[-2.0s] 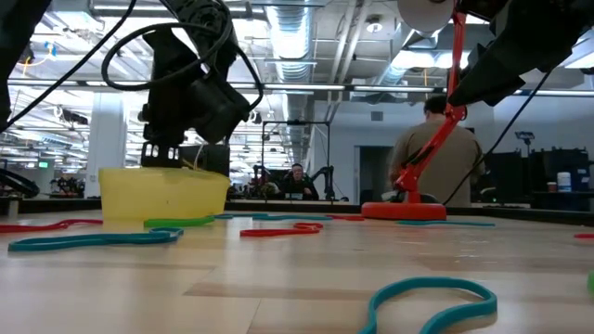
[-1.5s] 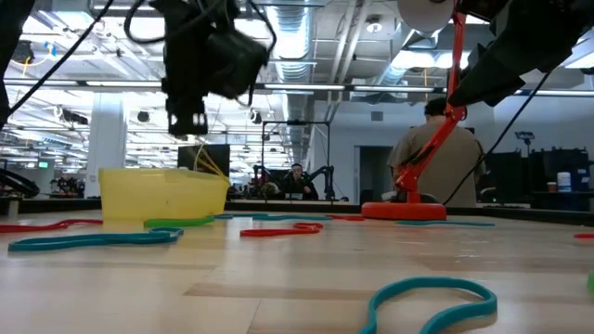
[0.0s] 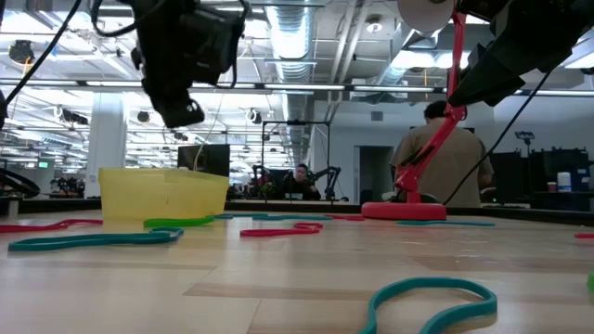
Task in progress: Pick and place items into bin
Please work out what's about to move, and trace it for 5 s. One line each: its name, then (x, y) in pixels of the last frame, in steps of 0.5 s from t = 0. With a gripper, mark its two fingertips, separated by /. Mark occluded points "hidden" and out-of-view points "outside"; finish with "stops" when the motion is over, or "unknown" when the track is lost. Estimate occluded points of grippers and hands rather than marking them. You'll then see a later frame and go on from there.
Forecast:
yellow rubber band: (172, 151) (171, 173) hidden hidden hidden hidden hidden hidden hidden hidden hidden
red rubber band: (45, 225) (45, 225) (45, 225) (45, 225) (45, 225) (45, 225) (50, 218) (80, 192) (174, 116) (143, 153) (151, 161)
robot's left gripper: (169, 123)/(169, 123) (164, 141)/(166, 144) (175, 164)/(178, 169) (159, 144)/(160, 143) (71, 201)/(74, 203) (56, 227)/(61, 229) (69, 226)/(71, 228) (120, 165)/(120, 165) (176, 68)/(176, 68) (153, 120)/(153, 120) (159, 126)/(159, 126)

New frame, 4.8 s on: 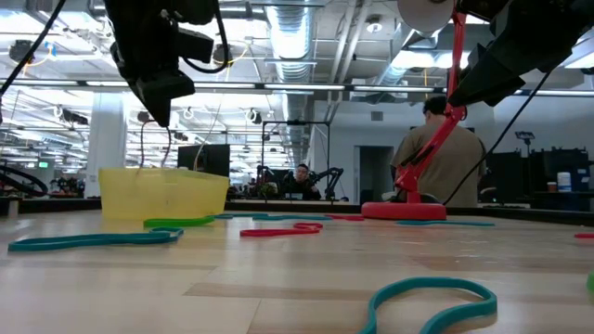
red rubber band: (154, 159) (147, 163) (159, 163) (156, 188) (153, 208) stops
red rubber band: (282, 230) (282, 230) (282, 230) (282, 230) (282, 230) (282, 230) (282, 230) (282, 223) (280, 172) (238, 86) (186, 127)
robot's left gripper: (162, 124)/(162, 124) (158, 131)/(158, 131) (168, 130)/(168, 130) (176, 134)/(177, 138) (267, 110)/(270, 104) (280, 210)/(285, 217) (281, 241)/(286, 249) (283, 237)/(283, 237) (259, 92)/(259, 92) (244, 36)/(244, 36) (176, 98)/(176, 98)
robot's right gripper: (462, 92)/(452, 104) (462, 92)/(452, 104) (462, 92)/(452, 103) (462, 92)/(452, 103) (441, 99)/(435, 109) (423, 105)/(420, 114) stops

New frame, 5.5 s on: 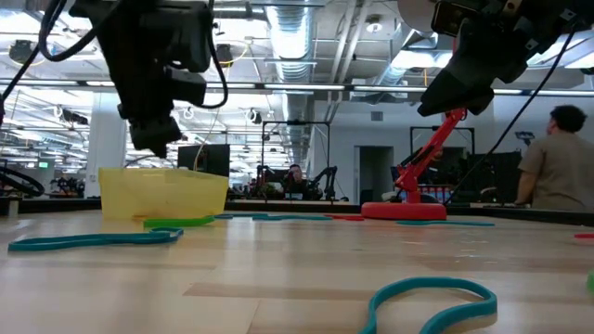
red rubber band: (145, 182) (151, 208) stops
red rubber band: (345, 217) (345, 217) (345, 217) (345, 217) (345, 217) (345, 217) (341, 213) (301, 196) (240, 173) (183, 157) (159, 192)
robot's left gripper: (162, 156)/(162, 156) (174, 156)/(176, 161) (289, 96)/(295, 93) (319, 173)/(326, 173) (334, 206)/(342, 207) (328, 214)/(335, 216) (328, 216)/(329, 216) (296, 133)/(296, 133) (222, 55)/(222, 55) (170, 141)/(170, 141) (163, 169)/(163, 171)

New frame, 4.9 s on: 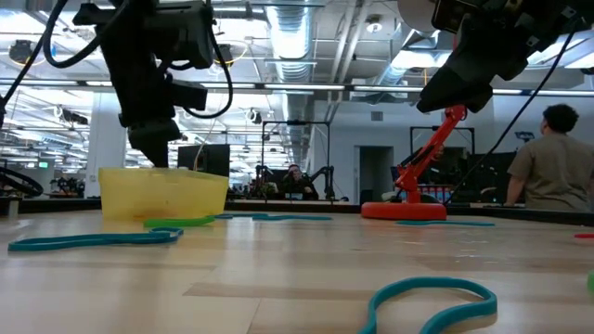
red rubber band: (161, 188) (155, 206) stops
red rubber band: (587, 236) (587, 236) (587, 236) (587, 236) (587, 236) (587, 236) (586, 236) (570, 227) (484, 181) (292, 148) (178, 159)
robot's left gripper: (163, 169)/(164, 169) (166, 168)/(168, 171) (258, 85)/(262, 85) (249, 86)/(253, 87) (249, 86)/(252, 87) (249, 86)/(252, 87) (249, 86)/(252, 87) (248, 85)/(252, 86) (223, 21)/(227, 21) outside outside
robot's right gripper: (421, 99)/(418, 109) (420, 98)/(417, 108) (402, 64)/(398, 76) (371, 53)/(371, 66) (426, 133)/(429, 144) (591, 190)/outside outside outside (452, 136)/(452, 136) (243, 67)/(243, 67) (158, 131)/(158, 131)

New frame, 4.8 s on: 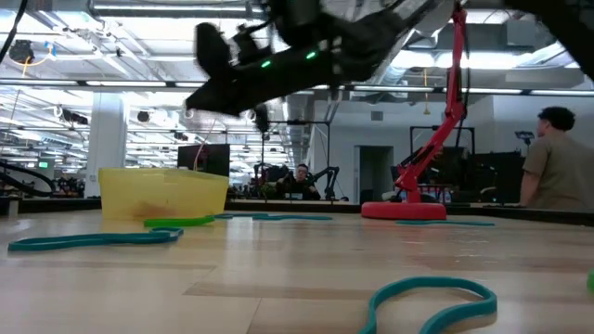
red rubber band: (198, 143) (149, 184) (137, 211) stops
teal rubber band: (445, 223) (445, 223) (445, 223) (445, 223) (445, 223) (445, 223) (445, 223) (434, 219) (370, 192) (269, 130) (199, 128)
robot's right gripper: (185, 103)/(185, 103) (148, 154)/(152, 156) (174, 142)/(179, 146) (320, 111)/(322, 114) (433, 166)/(432, 165) (456, 212)/(455, 209) (441, 228)/(442, 225) (440, 229)/(440, 228) (334, 160)/(334, 160) (240, 58)/(240, 58) (194, 98)/(194, 98)

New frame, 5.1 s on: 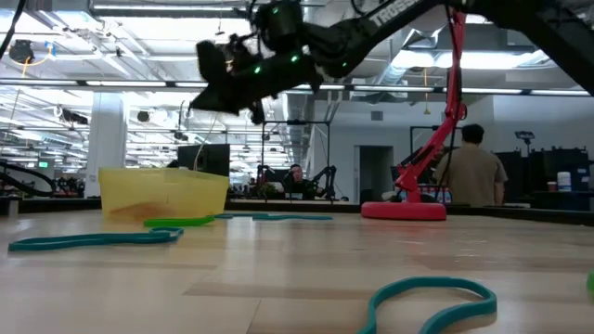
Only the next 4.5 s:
teal rubber band: (188, 135) (181, 187) hidden hidden hidden hidden hidden hidden hidden hidden
teal rubber band: (292, 218) (292, 218) (292, 218) (292, 218) (292, 218) (292, 218) (289, 216) (257, 178) (186, 133) (175, 170)
robot's right gripper: (190, 106)/(190, 106) (180, 151)/(184, 153) (241, 154)/(246, 156) (304, 179)/(307, 180) (305, 203)/(308, 203) (303, 214)/(306, 213) (296, 224)/(299, 223) (259, 179)/(259, 179) (180, 73)/(180, 73) (173, 145)/(179, 147)

